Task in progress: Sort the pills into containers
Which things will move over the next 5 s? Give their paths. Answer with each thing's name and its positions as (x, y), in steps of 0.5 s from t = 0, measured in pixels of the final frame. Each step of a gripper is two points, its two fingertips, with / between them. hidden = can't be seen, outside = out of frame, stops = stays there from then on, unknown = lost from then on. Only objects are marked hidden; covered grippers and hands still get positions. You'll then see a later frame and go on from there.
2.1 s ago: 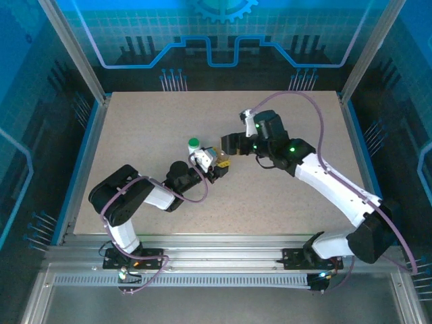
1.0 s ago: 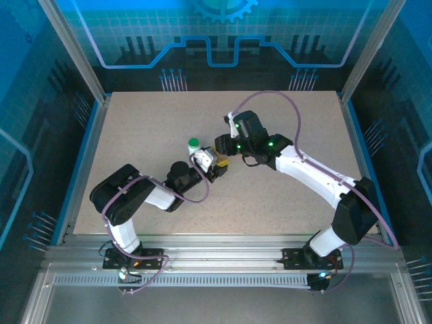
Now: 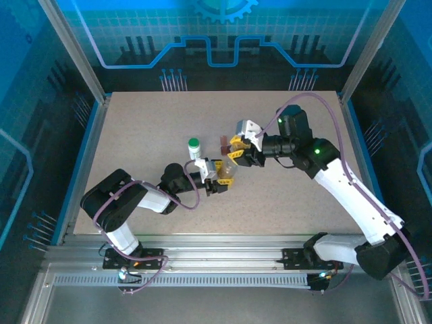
clear pill bottle: (226, 170) (223, 157) (222, 153) (222, 150) (220, 149) (215, 146) (213, 143) (213, 141) (215, 141) stops
gold bottle cap: (236, 148) (253, 155) hidden hidden hidden hidden hidden hidden hidden hidden hidden
robot's left gripper: (229, 168)/(233, 180) (222, 156)/(229, 166) (219, 151)/(227, 158) (218, 156)/(227, 162) (212, 157)/(221, 162) (210, 161)/(219, 165) (203, 151)/(212, 155) (205, 146)/(213, 153) (208, 149)/(215, 156) (208, 153)/(214, 161) (206, 150)/(211, 159)
robot's right gripper: (230, 155)/(232, 144) (244, 158)/(250, 150) (247, 155)/(254, 149) (259, 152)/(267, 148) (261, 153)/(269, 149) (262, 152)/(270, 149) (261, 153)/(269, 149) (260, 152)/(268, 148) (260, 152)/(268, 149) stops

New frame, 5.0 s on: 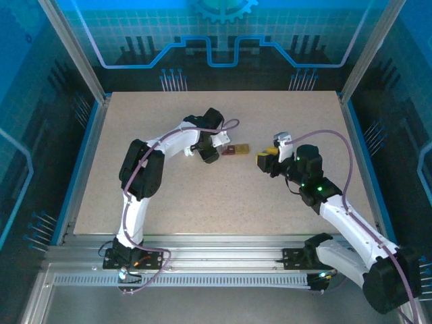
robot's left gripper: (206, 150)/(211, 159) (206, 149)/(210, 159) (207, 144)/(209, 154) (207, 143)/(208, 154) (208, 141)/(208, 152) (208, 140)/(207, 151) (207, 139)/(205, 150) stops

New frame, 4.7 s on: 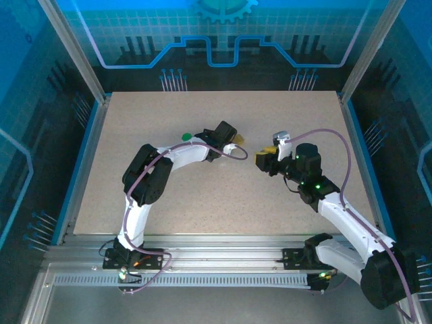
clear pill bottle: hidden hidden hidden hidden hidden hidden (226, 157) (228, 164) stops
gold bottle cap: hidden hidden hidden hidden hidden hidden (252, 153) (243, 155) (238, 158) (234, 158) (232, 157)
robot's left gripper: (206, 136)/(203, 147) (206, 138)/(204, 148) (205, 138)/(203, 149) (202, 140)/(202, 151) (201, 141)/(204, 151) (212, 143)/(219, 152) (225, 151)/(231, 162) (232, 160)/(236, 173) (233, 165)/(237, 177) (232, 163)/(236, 176) (230, 163)/(234, 175)
robot's right gripper: (256, 153)/(263, 150) (256, 153)/(263, 150) (256, 153)/(263, 150) (255, 154)/(262, 151) (255, 154)/(262, 151) (255, 154)/(261, 150) (244, 157)/(249, 150) (232, 160)/(235, 151) (229, 165)/(232, 155) (225, 166)/(226, 156) (224, 165)/(225, 156)

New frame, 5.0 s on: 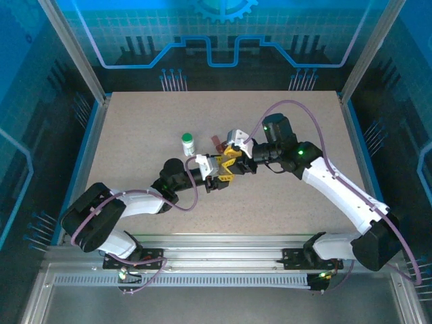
robot's left gripper: (230, 163)/(234, 175) (230, 158)/(235, 171) (228, 156)/(233, 168) (228, 160)/(231, 172) (230, 169)/(231, 182) (231, 168)/(231, 181) (230, 164)/(232, 176) (226, 156)/(232, 167) (231, 156)/(237, 168) stops
robot's right gripper: (224, 165)/(225, 156) (223, 171)/(226, 155) (227, 174)/(232, 153) (234, 171)/(238, 149) (232, 170)/(228, 149) (229, 173)/(224, 156) (227, 166)/(226, 156) (224, 153)/(231, 148) (230, 149)/(244, 150) (232, 149)/(250, 149) (236, 137)/(255, 137)

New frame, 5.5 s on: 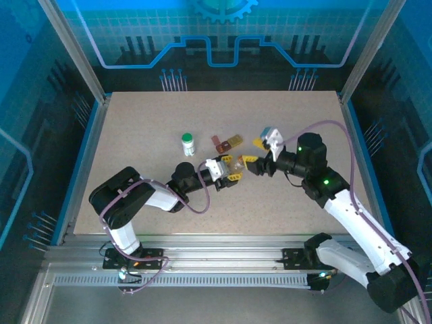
robot's right gripper: (244, 156)/(253, 143) (238, 172)/(239, 153) (237, 174)/(236, 157) (234, 166)/(235, 158) (234, 153)/(241, 151) (234, 145)/(250, 146) (253, 134)/(270, 135) (241, 154)/(248, 139) (236, 169)/(236, 150) (236, 164)/(236, 155) (238, 157)/(244, 154)

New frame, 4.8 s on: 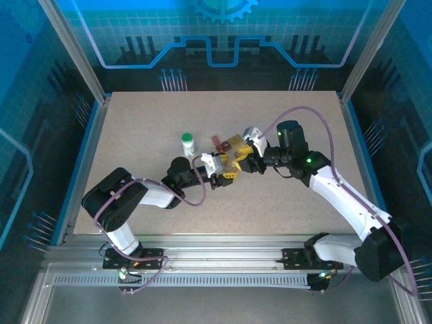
clear pill bottle: (232, 164) (229, 154) (234, 157) (237, 163) (236, 165) (234, 163) (233, 160) (234, 160) (234, 160) (236, 160) (254, 149)
robot's left gripper: (233, 161)/(237, 173) (228, 151)/(235, 162) (234, 154)/(240, 165) (238, 161)/(241, 173) (238, 162)/(241, 175) (234, 158)/(239, 170) (234, 156)/(240, 168) (235, 156)/(241, 167) (235, 156)/(241, 167) (235, 157)/(241, 168) (228, 145)/(242, 167)
robot's right gripper: (236, 160)/(239, 153) (235, 151)/(242, 151) (247, 139)/(260, 135) (236, 164)/(240, 148) (236, 163)/(237, 154) (233, 154)/(238, 148) (237, 150)/(244, 148) (245, 143)/(259, 141) (236, 152)/(248, 148) (237, 153)/(242, 151) (256, 143)/(263, 141)

